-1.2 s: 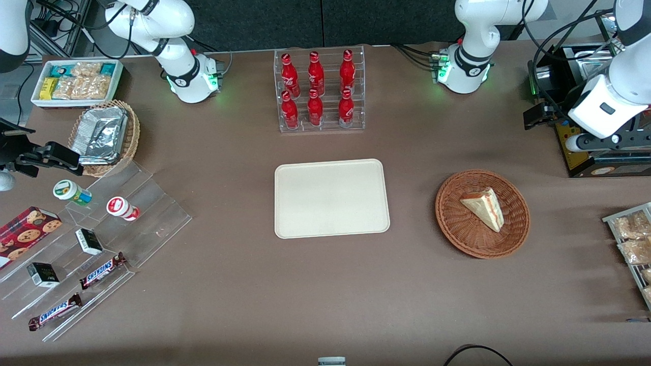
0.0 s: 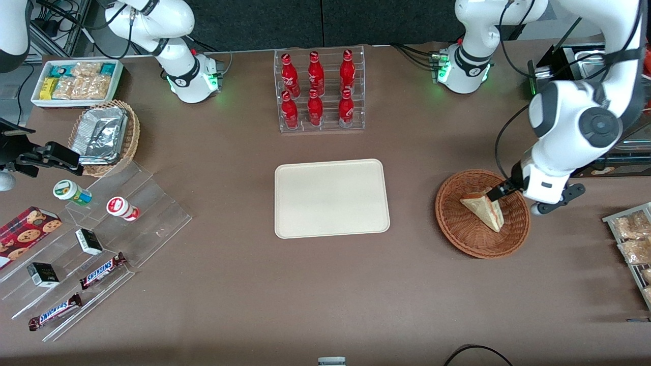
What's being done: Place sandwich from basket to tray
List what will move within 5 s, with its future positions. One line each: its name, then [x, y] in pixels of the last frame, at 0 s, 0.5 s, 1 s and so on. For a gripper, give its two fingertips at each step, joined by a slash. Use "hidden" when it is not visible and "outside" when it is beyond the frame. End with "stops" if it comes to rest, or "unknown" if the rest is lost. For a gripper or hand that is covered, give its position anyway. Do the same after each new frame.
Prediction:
triangular sandwich: [485, 208] [485, 208] [485, 208] [487, 210] [465, 209] [397, 209] [344, 208] [332, 204] stops
gripper: [492, 198]/[517, 184] [477, 209]/[497, 191] [478, 208]/[492, 193] [483, 203]/[488, 198] [463, 198]/[467, 195] [382, 193]/[387, 192] [340, 196]/[344, 195] [330, 192]/[334, 191] [325, 191]/[339, 190] [317, 194]/[344, 194] [359, 209]/[389, 209]

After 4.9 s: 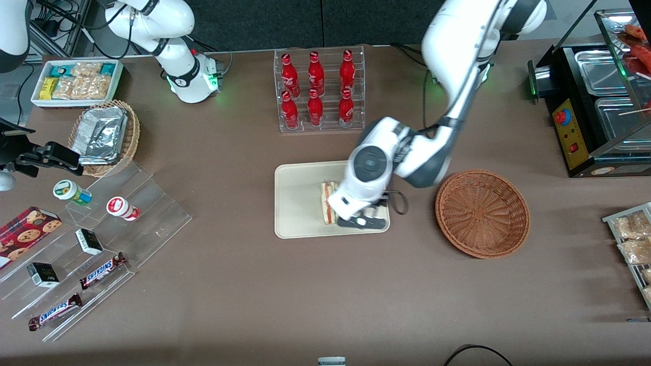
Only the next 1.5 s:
gripper: [347, 205]/[377, 206] [410, 218]/[442, 217] [462, 208]/[496, 206] [508, 169]/[545, 167]

